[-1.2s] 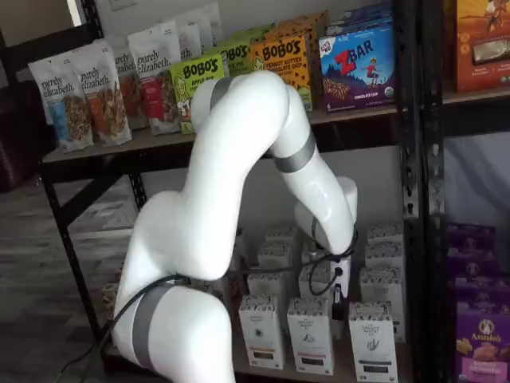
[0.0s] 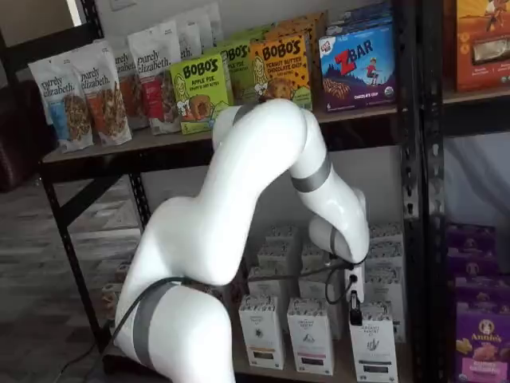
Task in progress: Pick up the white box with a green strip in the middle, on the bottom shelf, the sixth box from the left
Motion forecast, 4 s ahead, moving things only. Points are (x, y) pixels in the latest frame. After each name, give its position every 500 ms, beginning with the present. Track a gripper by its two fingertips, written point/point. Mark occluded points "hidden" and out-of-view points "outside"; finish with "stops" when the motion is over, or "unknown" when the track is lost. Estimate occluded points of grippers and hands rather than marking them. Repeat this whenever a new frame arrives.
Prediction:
white box with green strip: (373, 343) (373, 343) (373, 343) (373, 343) (373, 342) (372, 345) (371, 348) (359, 359) (335, 365)
gripper: (356, 317)/(357, 289) (361, 322)/(361, 294) (365, 328)/(365, 300) (365, 324)/(365, 302) (366, 323)/(366, 302) (367, 323)/(367, 307) (365, 324)/(365, 308) (353, 338)/(354, 321) (330, 341)/(332, 323)

